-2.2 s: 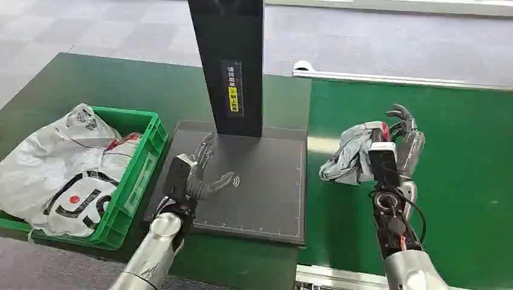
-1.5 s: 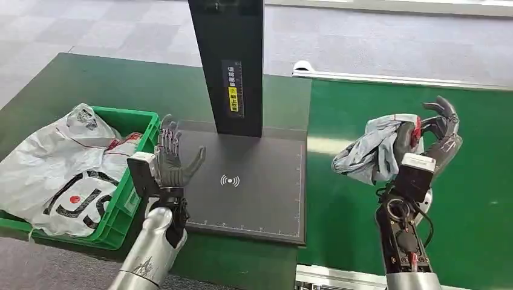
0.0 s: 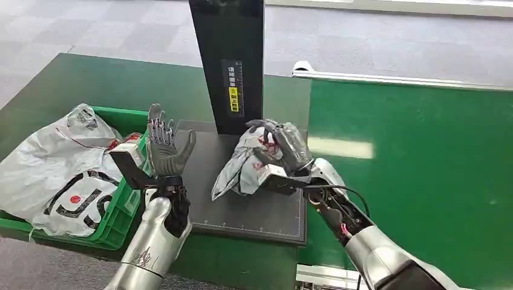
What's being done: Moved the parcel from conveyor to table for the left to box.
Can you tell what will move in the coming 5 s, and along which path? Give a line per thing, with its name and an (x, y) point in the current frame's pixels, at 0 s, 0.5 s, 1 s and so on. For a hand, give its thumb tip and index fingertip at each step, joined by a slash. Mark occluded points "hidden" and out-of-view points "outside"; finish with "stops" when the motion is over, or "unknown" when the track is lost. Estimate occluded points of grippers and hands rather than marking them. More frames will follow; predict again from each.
white plastic parcel with red print: (252, 161) (241, 178) (256, 184) (281, 185) (283, 189) (284, 189) (284, 189) (284, 189) (284, 191) (267, 179) (244, 165)
long white parcel with red print: hidden hidden (511, 214) (509, 212) (507, 211) (505, 211) (502, 211) (500, 211) (498, 211) (495, 211) (491, 212)
left robot hand: (192, 131)/(156, 104) (191, 132)/(155, 107) (190, 135)/(155, 110) (190, 139)/(157, 113) (192, 141)/(158, 115) (198, 142)/(166, 114) (231, 161)/(210, 118) (277, 203)/(277, 143) (289, 223)/(303, 172) (269, 191)/(269, 159) (242, 158)/(228, 136)
right robot hand: (256, 151)/(247, 123) (248, 168)/(242, 134) (265, 171)/(265, 126) (303, 152)/(319, 109) (320, 142)/(348, 107) (317, 146)/(341, 110) (312, 150)/(332, 112) (316, 146)/(341, 109) (317, 148)/(344, 112) (315, 154)/(343, 118) (314, 158)/(341, 122)

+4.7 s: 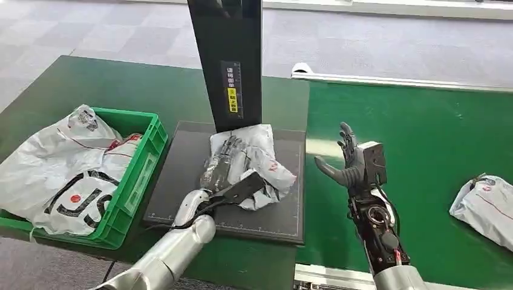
white plastic parcel with red print: (249, 166) (241, 165) (234, 161) (224, 159) (188, 149) (208, 213) stops
long white parcel with red print: (493, 211) (489, 212) (485, 214) (482, 215) (479, 215) (475, 216) (471, 217) (467, 218) (463, 219) (460, 220) (456, 221)
left robot hand: (251, 162)/(236, 137) (236, 156)/(224, 135) (220, 150)/(208, 135) (196, 139)/(186, 131) (139, 121)/(135, 117) (102, 133)/(96, 111) (166, 151)/(160, 99) (202, 179)/(196, 110) (187, 215)/(183, 148) (147, 220)/(142, 154) (151, 223)/(152, 162)
right robot hand: (315, 158)/(342, 123) (313, 158)/(341, 122) (317, 157)/(344, 121) (321, 155)/(350, 120) (322, 157)/(350, 122) (322, 159)/(350, 124) (325, 162)/(352, 127) (331, 166)/(358, 130) (339, 170)/(366, 134) stops

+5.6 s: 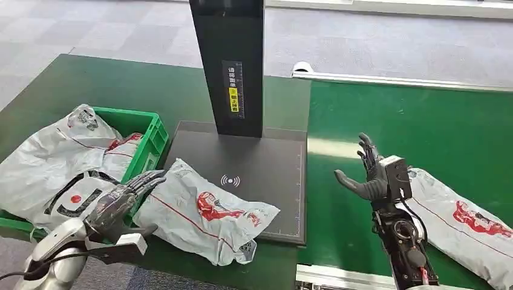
white plastic parcel with red print: (205, 213) (213, 213) (221, 214) (226, 213) (227, 211) (221, 215) (228, 206) (218, 175) (147, 132) (75, 133) (76, 120)
long white parcel with red print: (450, 223) (444, 224) (438, 225) (432, 225) (426, 226) (419, 225) (413, 224) (405, 223) (397, 220) (389, 218) (381, 214)
left robot hand: (156, 227)/(165, 171) (183, 229)/(195, 182) (209, 232)/(225, 192) (227, 231)/(244, 199) (231, 224)/(246, 200) (231, 221)/(239, 204) (233, 200)/(234, 177) (195, 163)/(195, 131) (112, 127)/(93, 92) (45, 136)/(30, 115) (78, 127)/(70, 114)
right robot hand: (336, 171)/(362, 134) (332, 168)/(358, 130) (328, 165)/(354, 126) (325, 162)/(351, 123) (322, 160)/(348, 122) (322, 160)/(348, 122) (325, 162)/(349, 124) (327, 171)/(352, 135) (330, 179)/(355, 144) (328, 183)/(354, 146) (324, 181)/(350, 143)

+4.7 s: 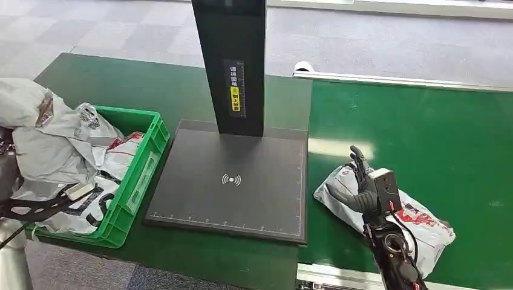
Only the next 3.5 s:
white plastic parcel with red print: (46, 138) (96, 109) (162, 148) (151, 116) (128, 104) (101, 120) (98, 136) (56, 151)
long white parcel with red print: (386, 217) (377, 212) (369, 209) (363, 207) (360, 207) (360, 208) (358, 210) (352, 211)
left robot hand: (20, 144)/(10, 130) (116, 116)/(111, 103) (180, 162)/(171, 146) (156, 133)/(147, 113) (122, 117)/(111, 96) (93, 125)/(81, 107) (91, 145)/(82, 130) (41, 180)/(22, 157)
right robot hand: (326, 184)/(353, 147) (323, 179)/(348, 140) (322, 176)/(346, 138) (321, 180)/(346, 141) (322, 183)/(347, 145) (323, 183)/(349, 146) (322, 181)/(348, 143) (319, 179)/(343, 140)

